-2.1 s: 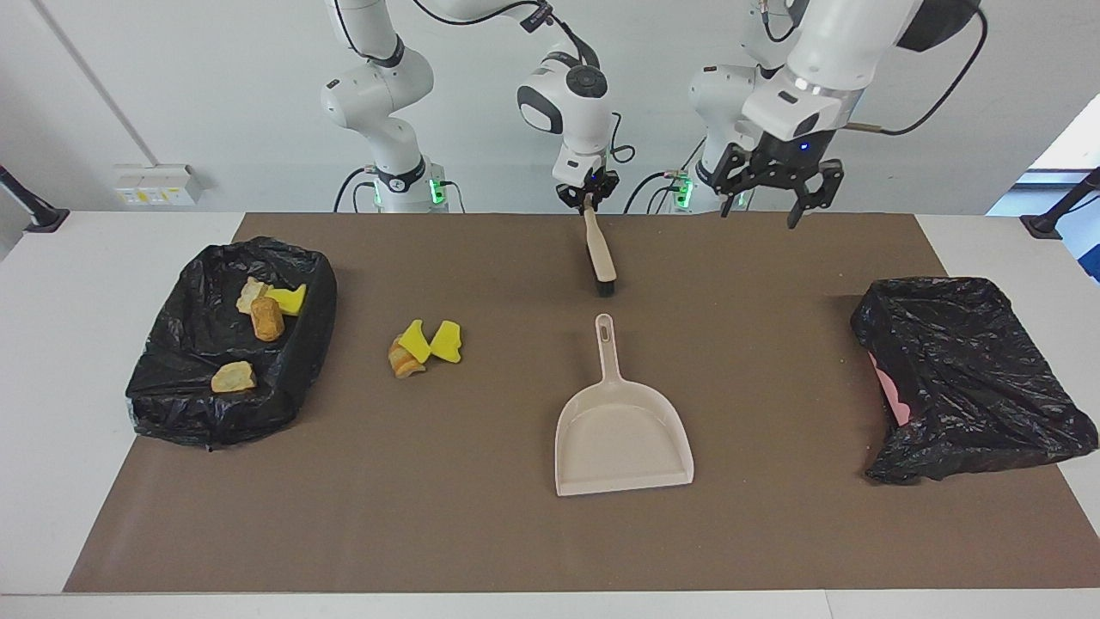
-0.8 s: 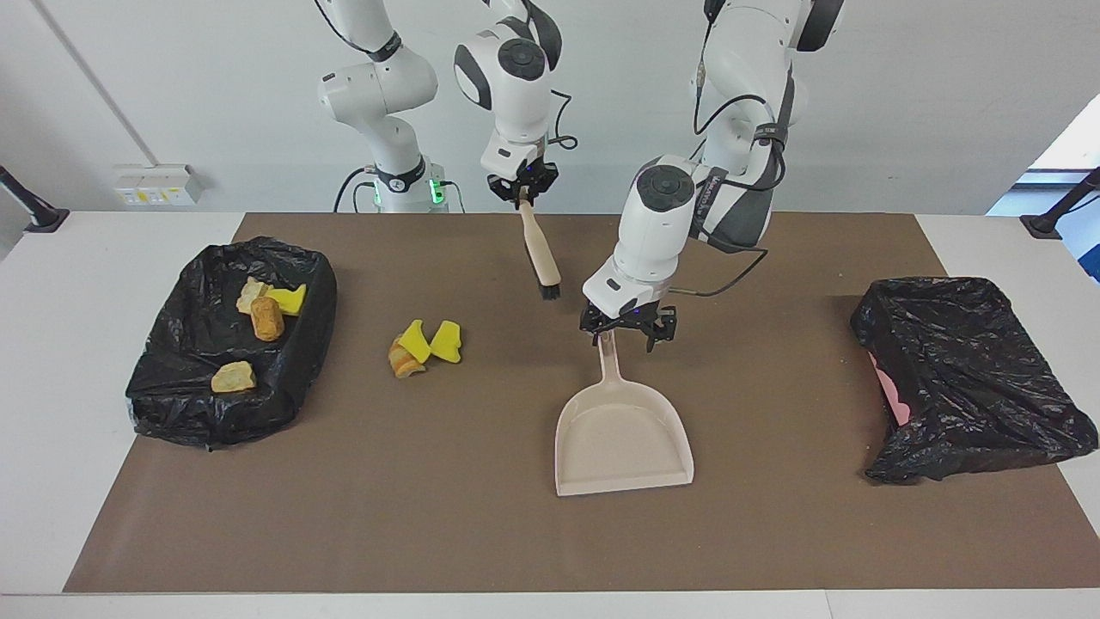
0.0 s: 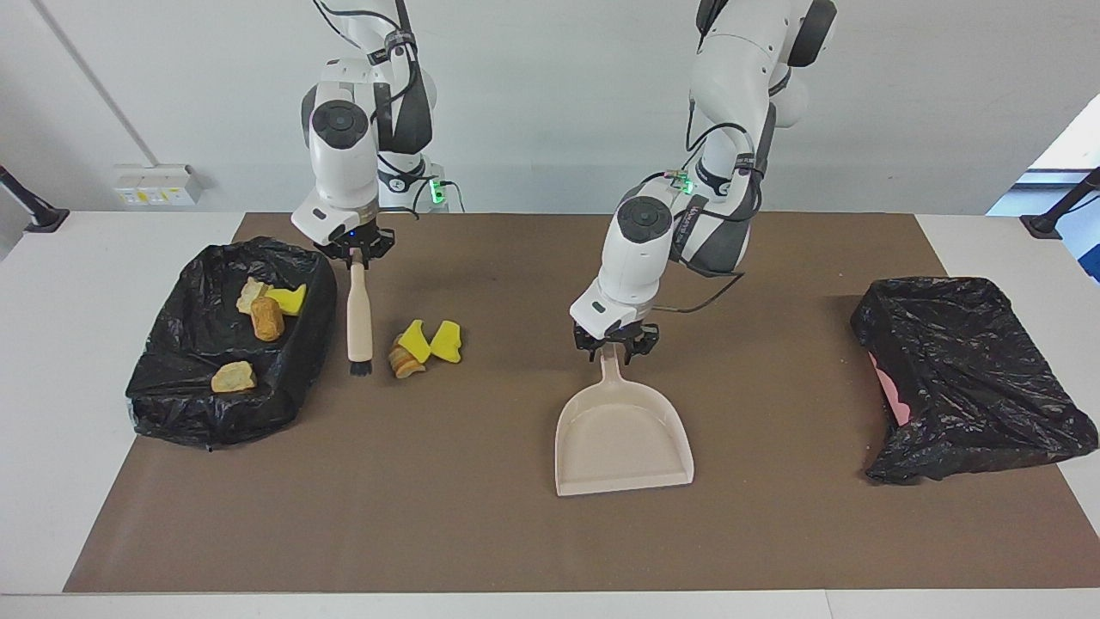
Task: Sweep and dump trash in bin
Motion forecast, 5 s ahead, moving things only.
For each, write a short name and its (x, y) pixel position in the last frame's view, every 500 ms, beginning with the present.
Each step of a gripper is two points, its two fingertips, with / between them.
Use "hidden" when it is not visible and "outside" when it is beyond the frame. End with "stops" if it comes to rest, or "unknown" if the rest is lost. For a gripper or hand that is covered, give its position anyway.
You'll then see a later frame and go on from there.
beige hand brush: (359, 315) (377, 323) (417, 319) (402, 305) (402, 300) (456, 299) (517, 298) (547, 295) (531, 274) (527, 247) (536, 238)
beige dustpan: (621, 426) (611, 430) (603, 391) (602, 358) (603, 333) (603, 326) (602, 322) (603, 320) (608, 322) (652, 325) (789, 309)
yellow sponge piece: (412, 340) (412, 340) (450, 336) (456, 335) (456, 335) (499, 320) (549, 303) (577, 295) (587, 298) (628, 299) (758, 282)
yellow sponge piece: (445, 342) (445, 342) (471, 330) (474, 328) (474, 328) (519, 318) (570, 306) (595, 311) (603, 318) (645, 321) (790, 304)
brown bread piece: (406, 359) (407, 361) (442, 357) (447, 353) (447, 352) (498, 345) (556, 336) (580, 333) (587, 336) (627, 338) (767, 321)
robot's left gripper: (591, 358)/(626, 361) (602, 363)/(619, 364) (626, 321)/(642, 327) (650, 305)/(661, 316) (657, 292)/(663, 304) (652, 293)/(658, 305) (654, 291)/(659, 303) (654, 293)/(658, 305) (676, 303)/(680, 316) (770, 298)/(774, 312) (896, 277)/(906, 291)
robot's right gripper: (352, 266)/(366, 266) (365, 276)/(378, 275) (410, 272)/(423, 271) (399, 254)/(413, 255) (394, 254)/(408, 253) (412, 271)/(425, 269) (491, 268)/(503, 265) (536, 253)/(548, 250) (514, 218)/(527, 218) (523, 196)/(535, 196) (531, 200)/(543, 200)

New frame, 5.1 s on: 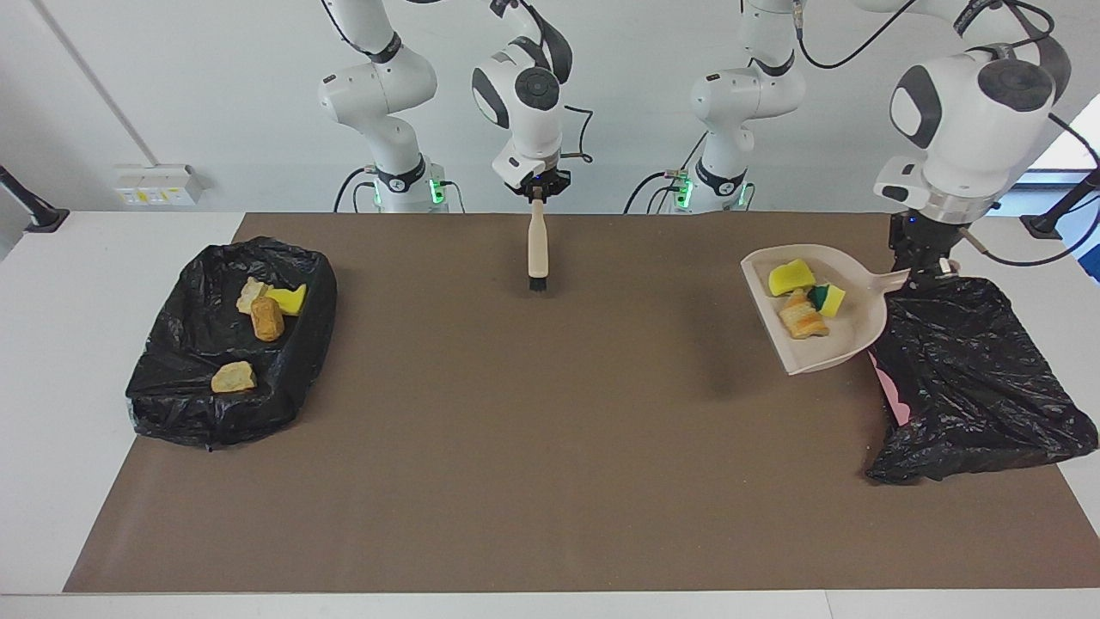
beige dustpan: (823, 304) (929, 308) (1025, 315) (1044, 321) (1056, 311) (1052, 307) (1008, 321) (906, 365) (776, 396) (679, 392) (578, 397)
yellow sponge piece: (791, 277) (889, 282) (980, 294) (1002, 300) (995, 297) (923, 320) (919, 337) hidden (919, 337) stops
yellow sponge piece: (827, 299) (933, 298) (1028, 303) (1042, 311) (1028, 308) (956, 308) stops
brown bread piece: (803, 316) (915, 320) (1018, 329) (1030, 337) (1016, 336) (956, 344) (957, 344) hidden (957, 344) stops
robot's left gripper: (922, 271)/(933, 284) (1008, 248)/(1026, 259) outside outside outside outside (1098, 263)/outside (962, 305)/(981, 316) (796, 329)/(814, 335) (674, 322)/(691, 326) (571, 328)/(587, 329)
robot's right gripper: (532, 202)/(543, 202) (534, 211)/(545, 211) (525, 213)/(559, 212) (496, 242)/(540, 245) (473, 253)/(522, 256) (420, 253)/(473, 256) (302, 226)/(362, 230) (228, 189)/(291, 194) stops

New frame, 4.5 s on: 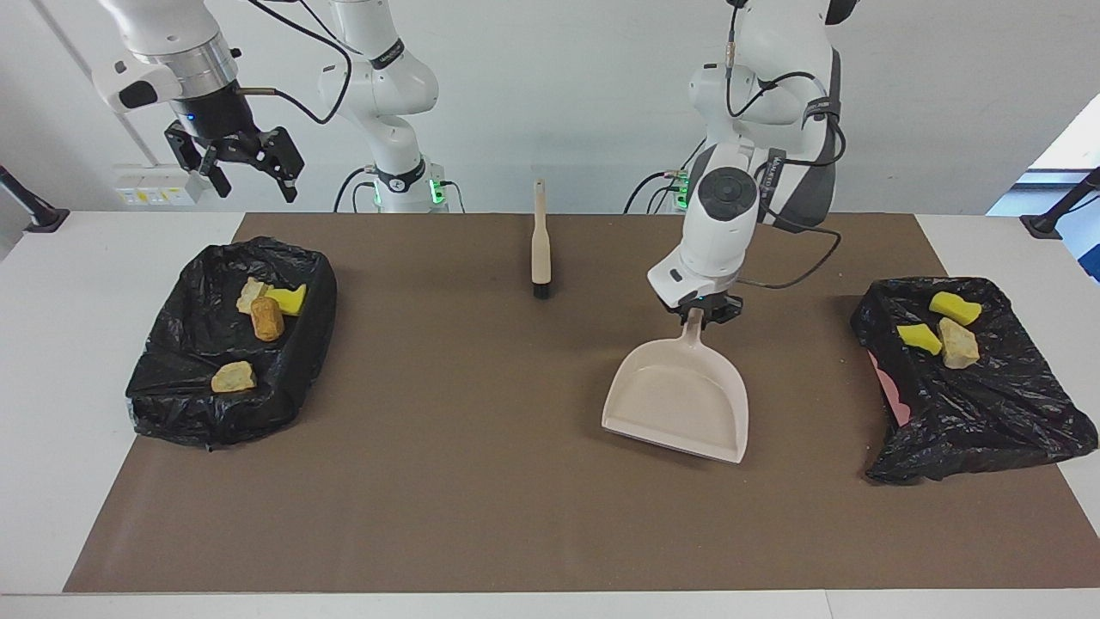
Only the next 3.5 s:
beige dustpan: (679, 392) (578, 397) (556, 409) stops
robot's left gripper: (674, 322)/(691, 326) (571, 329)/(587, 329) (543, 348)/(559, 347) (534, 346)/(565, 345) (566, 334)/(616, 331) (682, 284)/(738, 285) (797, 203)/(860, 209) (820, 184)/(884, 192)

